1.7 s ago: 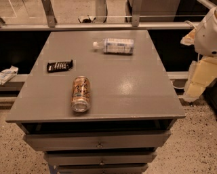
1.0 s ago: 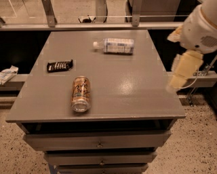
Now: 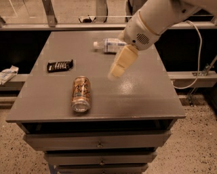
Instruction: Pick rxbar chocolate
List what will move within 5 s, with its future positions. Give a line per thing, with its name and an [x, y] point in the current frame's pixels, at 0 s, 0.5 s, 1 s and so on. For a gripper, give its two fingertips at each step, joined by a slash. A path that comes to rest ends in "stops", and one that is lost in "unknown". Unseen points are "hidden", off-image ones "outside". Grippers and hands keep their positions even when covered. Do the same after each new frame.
black chocolate RXBAR: [60, 66] [60, 66] [60, 66] [60, 66] [60, 66] [60, 66] [60, 66] [60, 66] [60, 66] [64, 64] [66, 64]
robot gripper: [111, 78]/[119, 37] [94, 74]/[106, 35] [84, 71]/[99, 35] [58, 67]/[78, 35] [38, 64]/[62, 35] [37, 68]/[59, 42] [39, 72]/[61, 48] [44, 73]/[63, 53] [50, 69]/[63, 58] [56, 66]/[62, 61] [58, 65]/[61, 62]

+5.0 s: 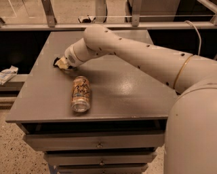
robot gripper: [58, 65]/[61, 62] [58, 65]/[61, 62] [58, 65]/[61, 62] [58, 65]/[61, 62] [58, 65]/[61, 62] [53, 68]/[63, 59] [48, 74]/[64, 56] [48, 76]/[67, 52] [55, 73]/[72, 48] [56, 74]/[72, 51] [58, 72]/[69, 56]

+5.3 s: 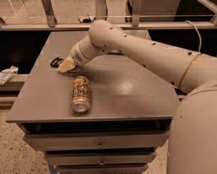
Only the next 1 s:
black chocolate RXBAR: [63, 64] [60, 57] [57, 49]
robot gripper: [60, 69]/[66, 61] [57, 59]/[64, 53] [55, 50]/[62, 45]

